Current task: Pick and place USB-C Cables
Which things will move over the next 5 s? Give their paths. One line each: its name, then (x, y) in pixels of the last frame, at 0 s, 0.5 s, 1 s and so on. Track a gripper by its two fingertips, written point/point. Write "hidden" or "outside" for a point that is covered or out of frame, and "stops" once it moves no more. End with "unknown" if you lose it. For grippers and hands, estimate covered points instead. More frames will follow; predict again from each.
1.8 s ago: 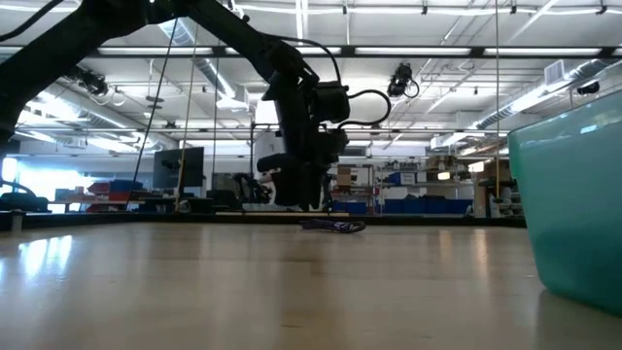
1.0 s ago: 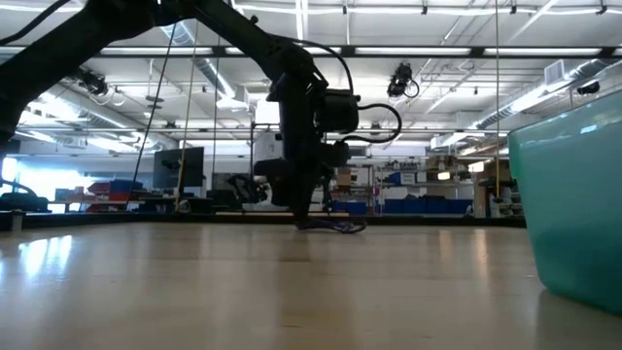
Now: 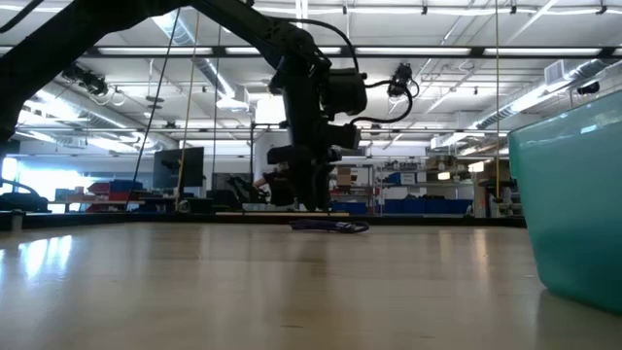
coiled purple USB-C cable: (329, 226) (326, 212) (340, 156) hidden hidden hidden hidden hidden hidden hidden hidden
robot's left gripper: (319, 207)/(311, 211) (304, 228)/(302, 229) (338, 131)/(338, 130) outside outside outside outside (239, 8)/outside outside outside outside

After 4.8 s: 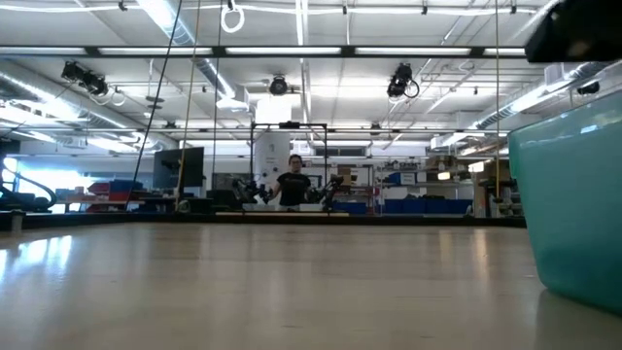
translucent teal plastic bin: (577, 202) (552, 204) (526, 205) (501, 206) (373, 208) (336, 206) (322, 206) stops
robot's right gripper: outside outside outside (486, 213)/(486, 213) (366, 208)/(366, 208) (336, 205)/(336, 205) (319, 210)/(319, 210) (322, 211)/(322, 211) (323, 211)/(323, 211) (323, 212)/(323, 212) (322, 205)/(322, 205)

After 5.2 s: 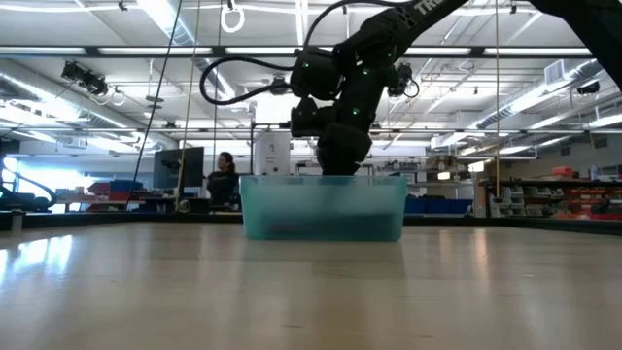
robot's left gripper: outside outside outside outside outside outside outside (277, 4)/outside (193, 13)/outside (172, 46)/(162, 33) (165, 65)/(156, 54)
robot's right gripper: (320, 202)/(320, 202) (318, 201)/(318, 201) (317, 200)/(317, 200) (318, 200)/(318, 200) (318, 200)/(318, 200) (331, 147)/(331, 149) (381, 57)/(381, 62) (444, 14)/(440, 22) (473, 18)/(468, 27) (481, 69)/(476, 76) (495, 71)/(488, 78)

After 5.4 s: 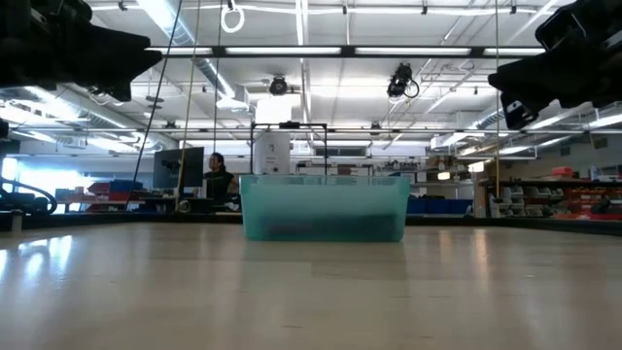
robot's left gripper: (161, 56)/(150, 44) (162, 62)/(151, 51) (162, 66)/(151, 55) (161, 85)/(150, 76) (162, 84)/(150, 75) (158, 80)/(152, 76) stops
robot's right gripper: (495, 73)/(488, 79) (494, 78)/(488, 84) (509, 71)/(504, 74) (508, 73)/(504, 76) (509, 73)/(504, 77) (507, 75)/(506, 75) (508, 74)/(508, 74) (502, 76)/(500, 78) stops

